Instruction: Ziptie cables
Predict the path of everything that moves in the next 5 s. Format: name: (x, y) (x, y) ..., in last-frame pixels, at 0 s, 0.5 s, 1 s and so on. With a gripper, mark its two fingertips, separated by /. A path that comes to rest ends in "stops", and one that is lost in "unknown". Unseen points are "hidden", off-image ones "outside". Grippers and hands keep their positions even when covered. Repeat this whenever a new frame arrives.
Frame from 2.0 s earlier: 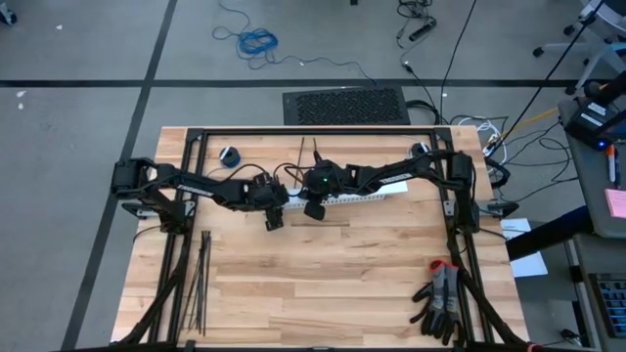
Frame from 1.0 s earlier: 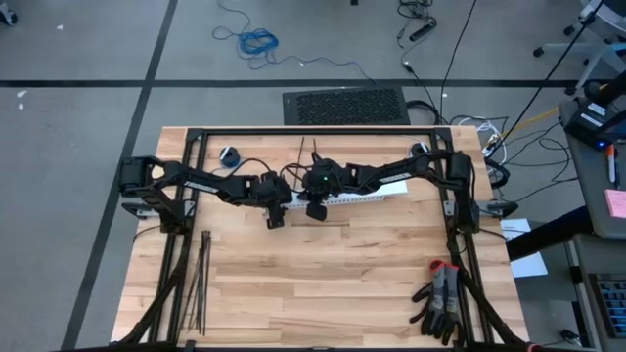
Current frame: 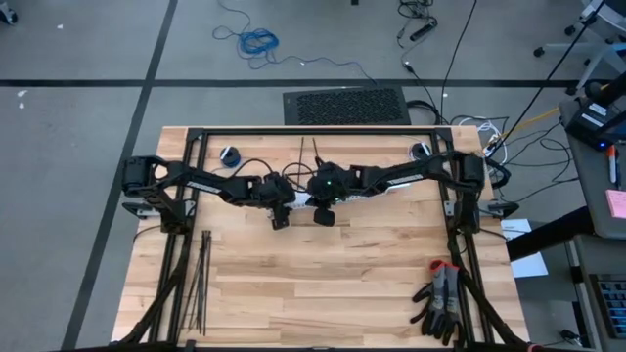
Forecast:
robot's left gripper: (288, 197)/(290, 209) (288, 198)/(290, 210) (288, 198)/(290, 210) (288, 198)/(290, 210) (282, 192)/(285, 209) (274, 191)/(277, 208) (280, 196)/(284, 209) (283, 198)/(287, 211) (282, 197)/(286, 210) (283, 197)/(287, 210) (287, 193)/(291, 209)

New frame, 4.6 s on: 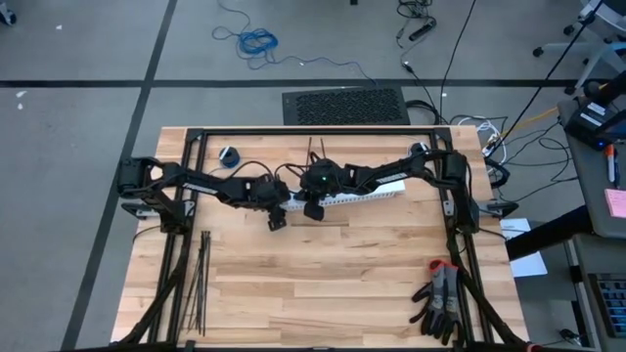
robot's right gripper: (298, 203)/(298, 203) (298, 203)/(298, 203) (299, 204)/(299, 204) (290, 208)/(290, 208) (303, 201)/(303, 201) (302, 204)/(302, 204) (303, 205)/(303, 205) (303, 205)/(303, 205) (301, 207)/(301, 207) (296, 203)/(296, 203) (308, 196)/(308, 196)

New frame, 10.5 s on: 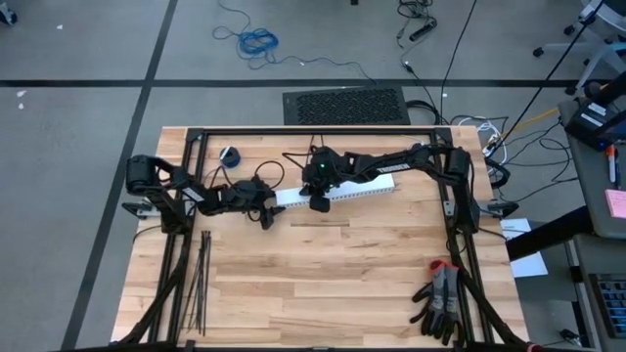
white slotted cable duct: (335, 192) (335, 191) (335, 191) (333, 190) (332, 193) (332, 196) (331, 201) (327, 208) stops
black zip tie: (308, 160) (308, 160) (307, 160) (305, 160) (300, 166) (300, 169) (302, 171) stops
black zip tie: (324, 160) (324, 160) (324, 159) (323, 159) (323, 159) (323, 161) (323, 165) (324, 172) stops
robot's left gripper: (280, 196)/(285, 209) (280, 196)/(285, 209) (281, 196)/(286, 209) (281, 196)/(286, 209) (282, 203)/(284, 216) (268, 202)/(272, 216) (274, 202)/(275, 216) (258, 176)/(257, 194) (250, 187)/(250, 204) (253, 193)/(252, 210) (254, 197)/(254, 213)
robot's right gripper: (301, 196)/(301, 196) (297, 193)/(297, 193) (308, 188)/(308, 188) (306, 190)/(306, 190) (327, 168)/(327, 167) (349, 158)/(354, 149) (356, 184)/(360, 177) (377, 185)/(378, 173) (396, 196)/(398, 186) (386, 206)/(387, 196) (386, 217)/(384, 207)

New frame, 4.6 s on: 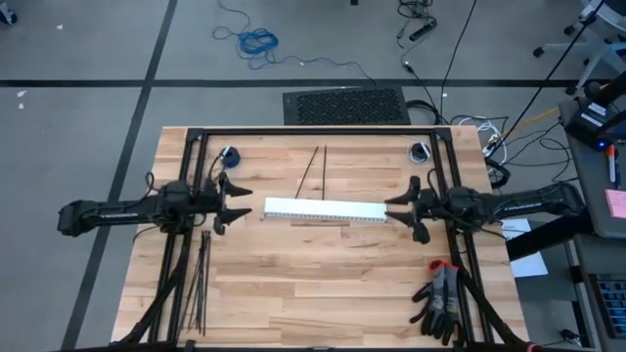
robot's right gripper: (385, 210)/(385, 201) (388, 216)/(386, 206) (404, 208)/(402, 197) (393, 214)/(391, 204) (393, 214)/(391, 205) (394, 222)/(392, 212) stops

